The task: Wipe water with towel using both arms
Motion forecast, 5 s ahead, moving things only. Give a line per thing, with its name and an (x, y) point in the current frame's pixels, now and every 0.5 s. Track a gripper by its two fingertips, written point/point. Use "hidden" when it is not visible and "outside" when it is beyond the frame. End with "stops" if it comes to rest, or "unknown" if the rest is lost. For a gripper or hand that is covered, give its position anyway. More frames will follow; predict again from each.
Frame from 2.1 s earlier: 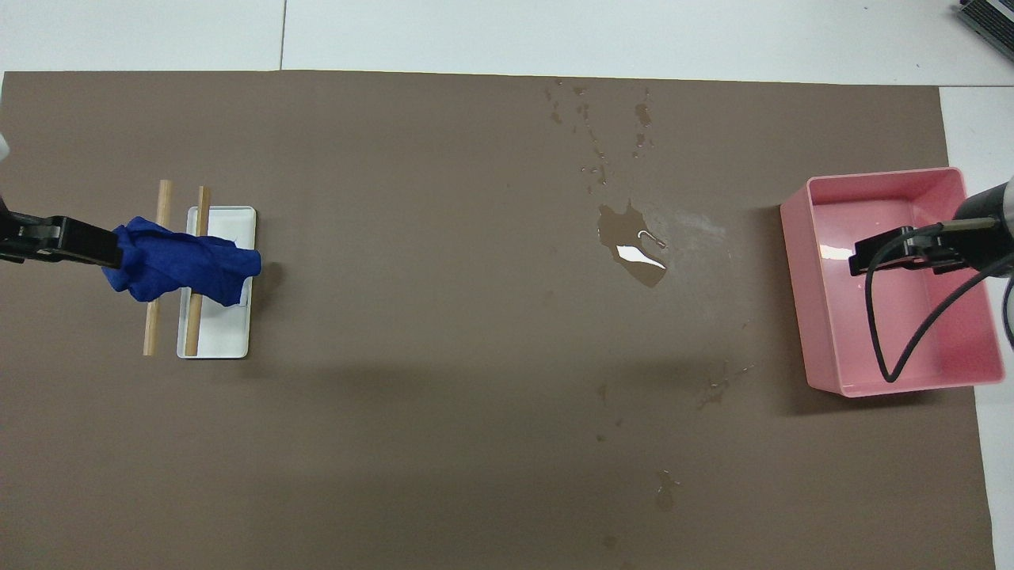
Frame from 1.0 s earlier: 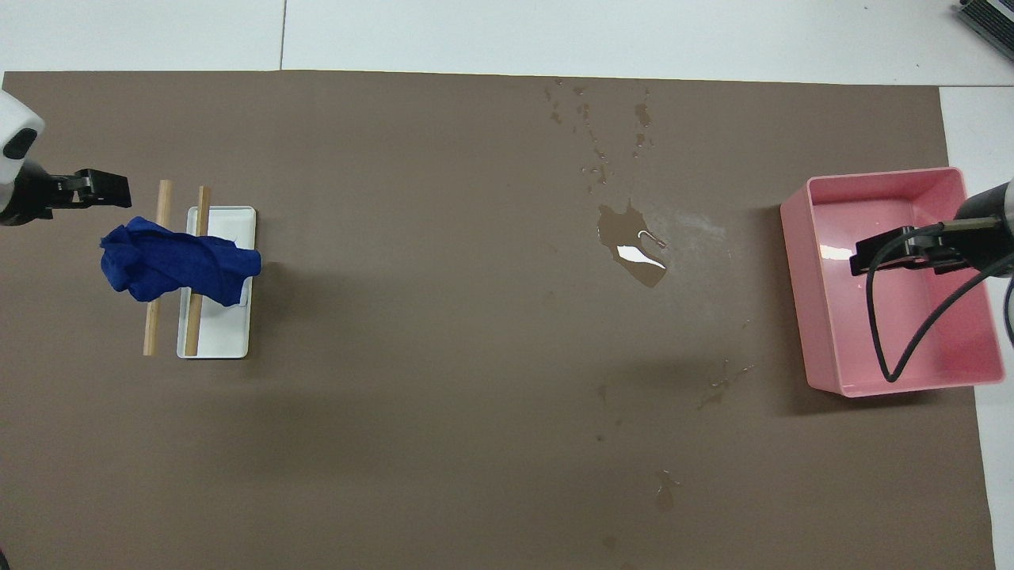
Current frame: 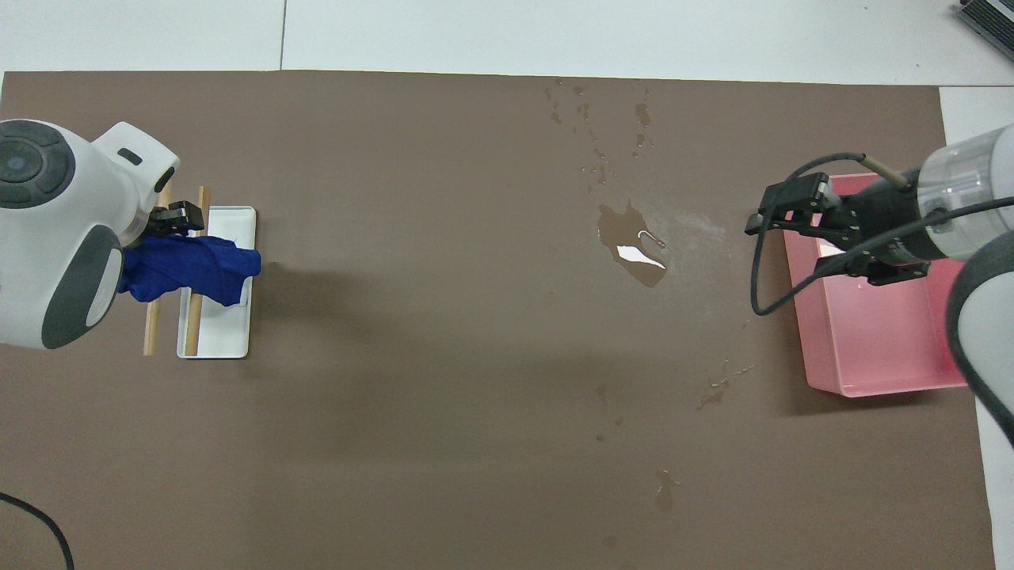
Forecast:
blue towel: (177, 263) (182, 265) (183, 266) (231, 260) (313, 245) (416, 227) (459, 252) (467, 258) (473, 256) (473, 271) (483, 293)
robot's left gripper: (181, 231)/(105, 240) (186, 254)/(117, 263) (160, 255)/(135, 258) (190, 245)/(178, 252) (303, 221)/(300, 234) (406, 220)/(406, 234) (439, 239)/(439, 252) (448, 249)/(447, 263) (457, 245)/(457, 259) (455, 235)/(455, 259) (376, 152)/(370, 231)
robot's right gripper: (795, 263)/(734, 220) (727, 240)/(689, 172) (635, 251)/(606, 179) (573, 302)/(537, 238) (511, 296)/(482, 232) (477, 297)/(452, 234) (479, 293)/(455, 230) (483, 282)/(464, 216) (476, 262)/(467, 232) (477, 253)/(472, 234) (500, 277)/(492, 264)

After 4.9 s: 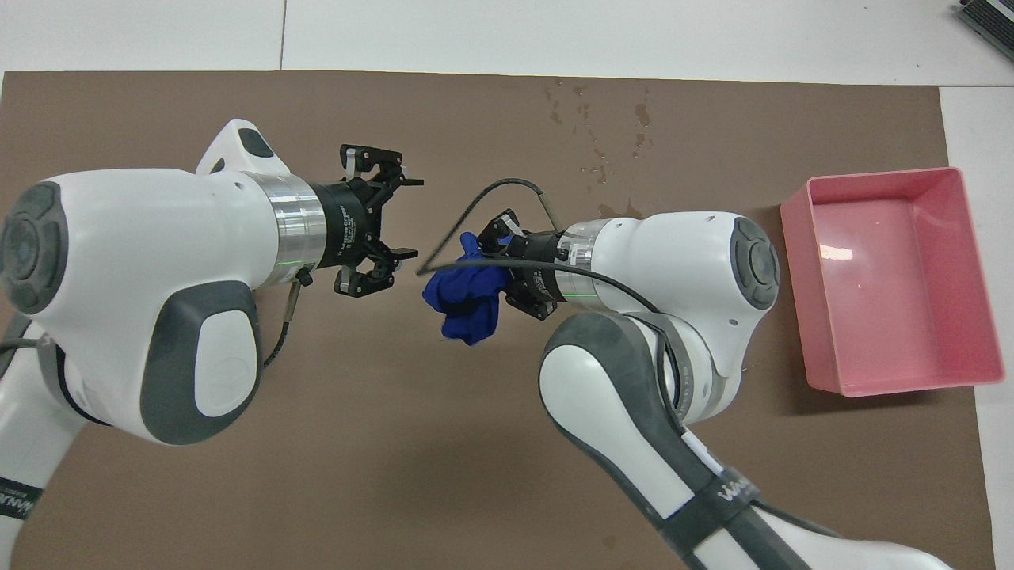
blue towel: (469, 291) (520, 297) (661, 265) (675, 258) (656, 242) (618, 227) (579, 238) (568, 238) (571, 236) (584, 236) (626, 238)
robot's left gripper: (403, 172)/(399, 239) (329, 141)/(301, 208) (304, 218)/(236, 235) (161, 246)/(86, 250) (126, 262)/(41, 258) (140, 256)/(56, 250) (120, 248)/(31, 243) stops
robot's right gripper: (480, 271)/(473, 256) (545, 285)/(533, 275) (687, 254)/(673, 254) (687, 261)/(674, 265) (667, 245)/(654, 247) (616, 222)/(604, 223) (579, 223)/(568, 219) (565, 222)/(555, 216) (567, 223)/(556, 219) (604, 228)/(592, 229) (647, 231)/(636, 237)

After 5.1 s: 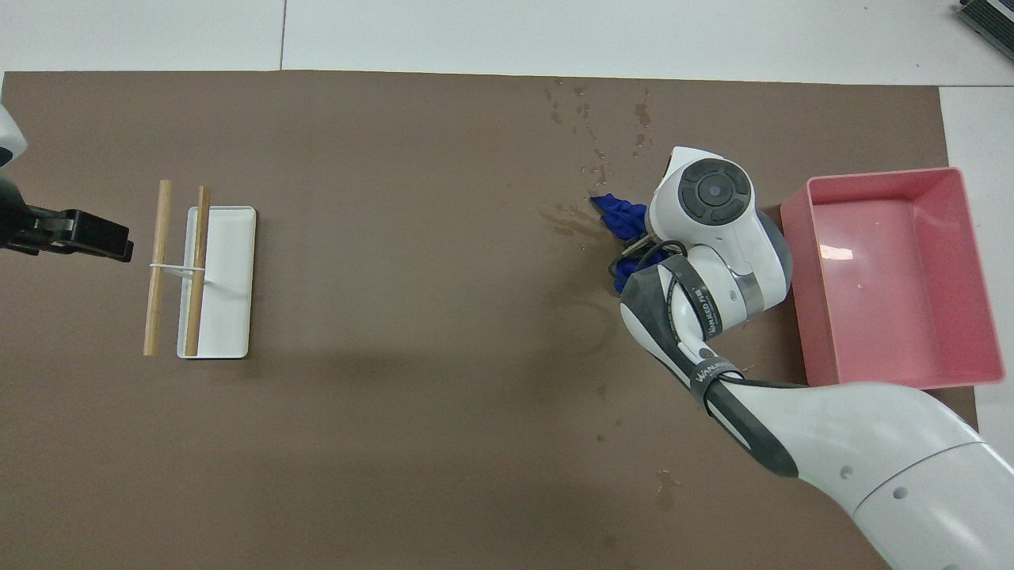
blue towel: (635, 239) (654, 242) (656, 242) (623, 231) (600, 220) (561, 217) (520, 231) (500, 217) (528, 204) (587, 185) (649, 166)
robot's right gripper: (656, 232)/(644, 238) (684, 230)/(673, 238) (680, 234)/(668, 239) (628, 236)/(620, 239) (595, 224)/(587, 226) (551, 221)/(542, 221) (512, 213)/(505, 209) (497, 198)/(492, 192) (558, 175)/(551, 173) (623, 157)/(615, 159) (677, 140)/(670, 146)

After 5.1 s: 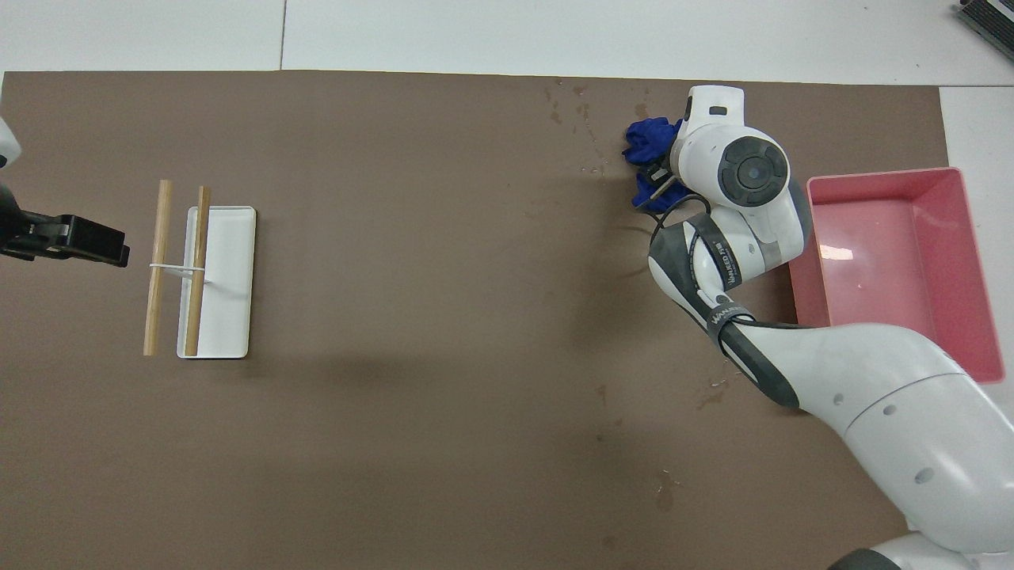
blue towel: (659, 163) (682, 155) (698, 154) (790, 163) (944, 215) (902, 248) (856, 263) stops
robot's right gripper: (682, 136)/(675, 142) (697, 129)/(690, 136) (732, 133)/(724, 140) (850, 149)/(839, 157) (959, 195)/(949, 202) (919, 233)/(910, 239) (946, 214)/(900, 247) outside/(954, 233) (996, 239)/(910, 256) (966, 283)/(889, 290) (958, 293)/(881, 301)

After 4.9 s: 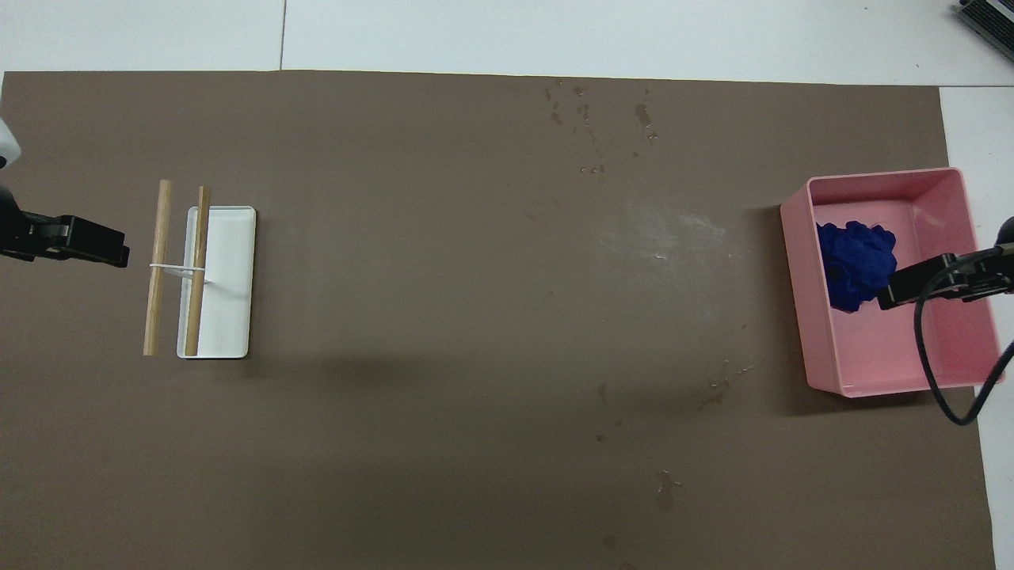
robot's right gripper: (960, 293)/(883, 300) (951, 290)/(874, 298) (951, 288)/(873, 296) (951, 275)/(873, 282) (945, 275)/(866, 282) (966, 277)/(887, 280) (965, 277)/(886, 279) (981, 259)/(900, 261) (1001, 255)/(915, 265) stops

